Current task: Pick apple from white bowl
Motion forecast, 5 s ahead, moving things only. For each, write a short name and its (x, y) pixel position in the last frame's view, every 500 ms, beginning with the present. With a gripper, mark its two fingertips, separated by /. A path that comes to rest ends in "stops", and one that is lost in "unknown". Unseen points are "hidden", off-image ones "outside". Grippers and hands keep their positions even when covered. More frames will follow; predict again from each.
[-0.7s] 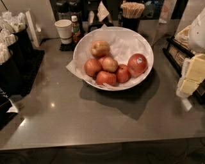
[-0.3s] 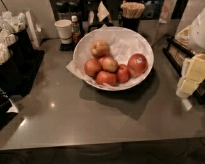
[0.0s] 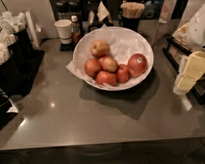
robot gripper: (179, 92)/(174, 36) (162, 82)/(156, 33) (154, 78)/(151, 33) (148, 76)/(147, 34) (142, 73)/(142, 37) (138, 69)/(138, 44) (133, 68)/(134, 49) (132, 71)/(132, 48) (132, 71)/(132, 49) (131, 69)/(130, 53) (131, 69)/(130, 54)

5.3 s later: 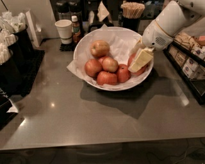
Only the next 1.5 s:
robot gripper: (131, 70)/(131, 55) (132, 70)/(132, 54) (133, 70)/(134, 54) (137, 67)/(134, 50)

